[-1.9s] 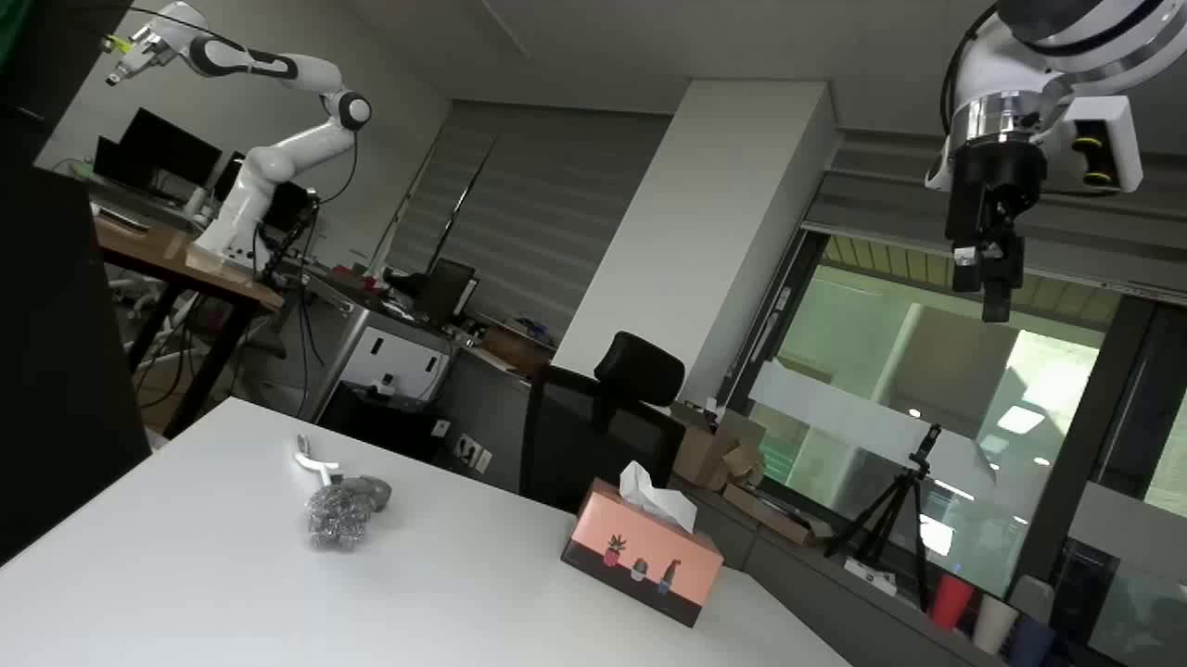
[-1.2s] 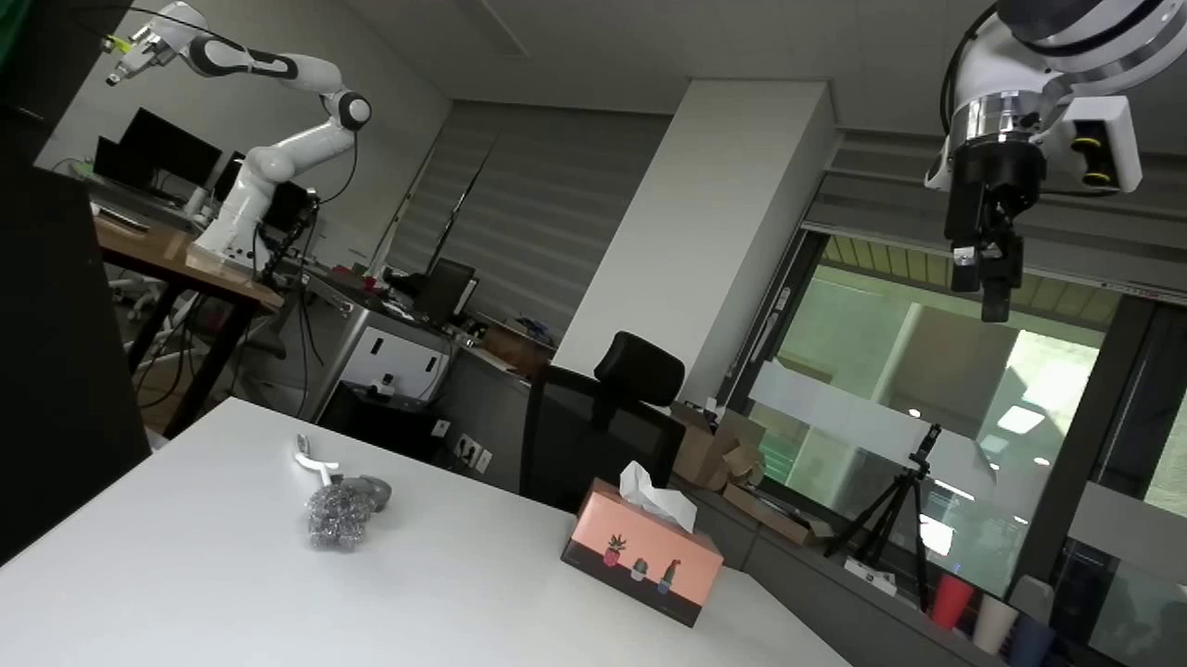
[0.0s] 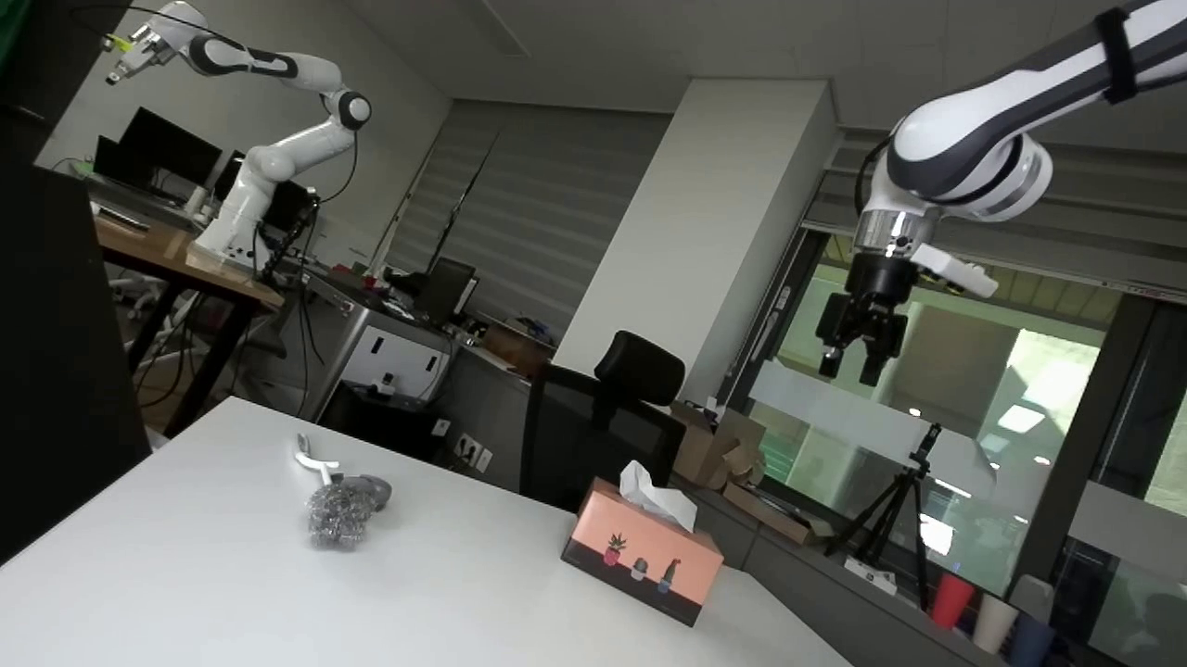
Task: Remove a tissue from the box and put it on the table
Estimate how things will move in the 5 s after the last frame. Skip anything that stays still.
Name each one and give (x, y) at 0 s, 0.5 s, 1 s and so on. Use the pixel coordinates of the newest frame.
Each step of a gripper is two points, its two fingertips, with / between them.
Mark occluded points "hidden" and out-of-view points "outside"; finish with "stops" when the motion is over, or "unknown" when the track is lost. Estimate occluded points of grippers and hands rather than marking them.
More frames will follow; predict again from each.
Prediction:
gripper: (863, 384)/(827, 377) (831, 416)/(794, 417) (833, 411)/(796, 411) (833, 411)/(796, 411) (812, 418)/(776, 421) (747, 467)/(719, 484) (702, 481)/(676, 507) (686, 474)/(658, 506) (688, 472)/(658, 506) (688, 478)/(655, 512) (695, 485)/(660, 517)

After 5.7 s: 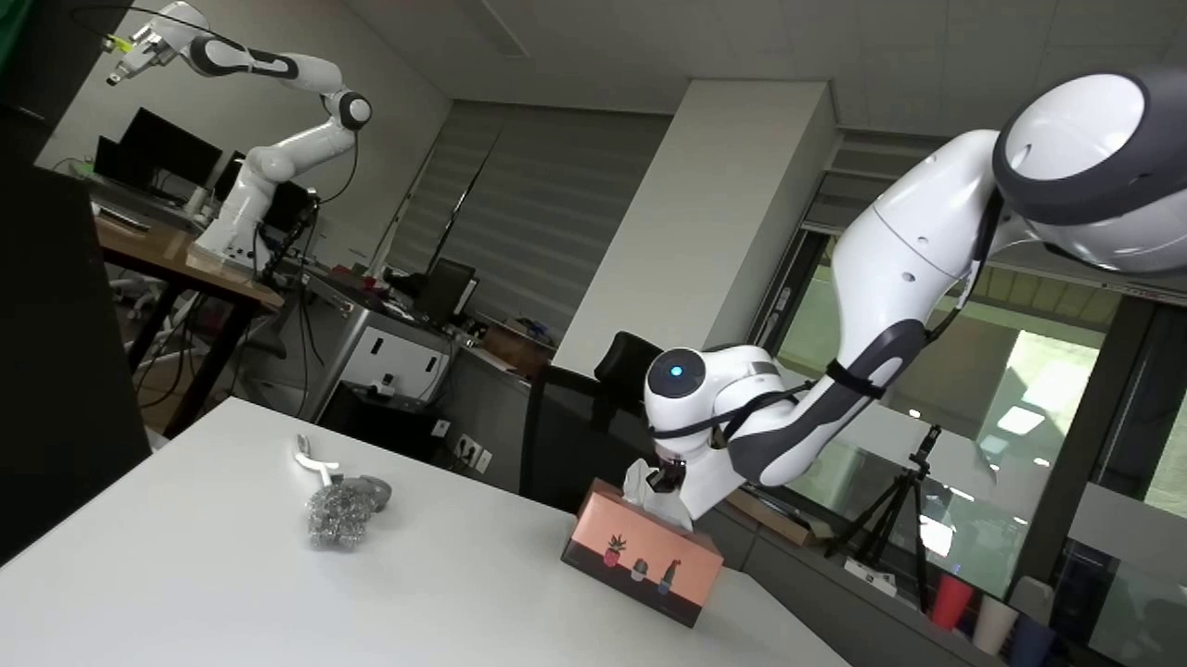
white tissue: (657, 497) (660, 491) (675, 471) (682, 451) (670, 435) (623, 390) (581, 369) (584, 411) (572, 437) (542, 451) (503, 494)
gripper: (688, 479)/(678, 486) (700, 474)/(699, 475) (715, 435)/(714, 435) (716, 390)/(716, 390) (691, 375)/(690, 375) (657, 337)/(657, 337) (632, 328)/(631, 328) (636, 375)/(635, 374) (635, 376)/(634, 376) (612, 382)/(612, 382) (547, 449)/(547, 449)

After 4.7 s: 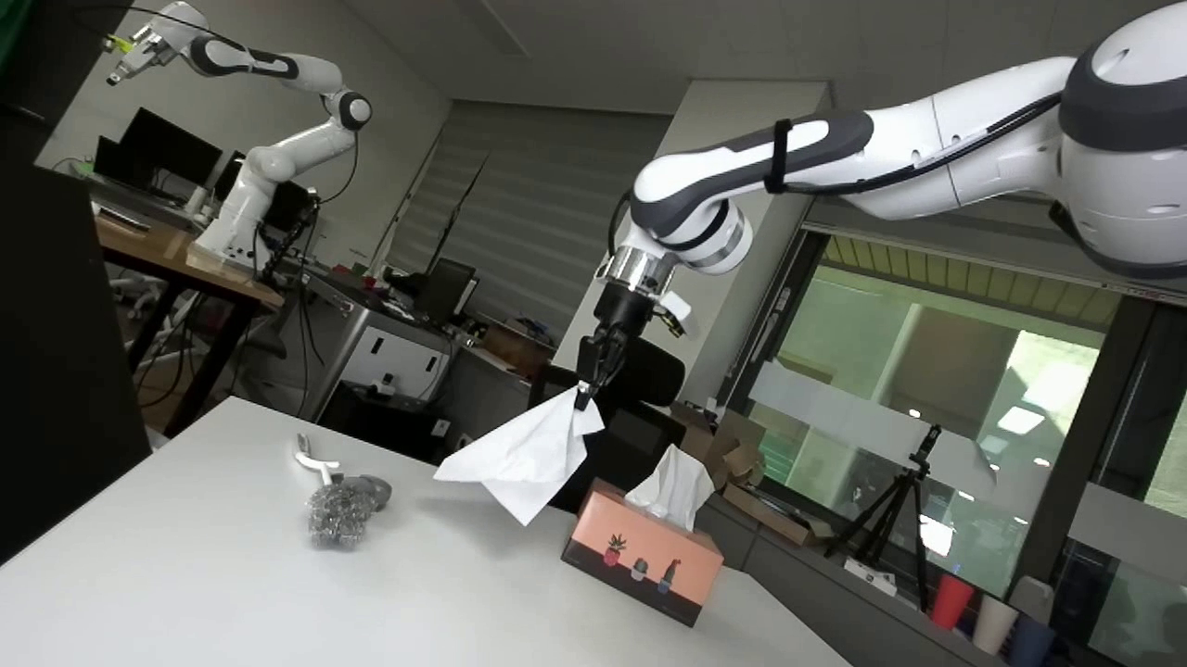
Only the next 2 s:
white tissue: (529, 458) (480, 525) (476, 562) (475, 596) (475, 626)
gripper: (579, 409)/(578, 409) (530, 499)/(529, 499) (560, 596)/(558, 598) (629, 558)/(625, 574) (672, 528)/(687, 538)

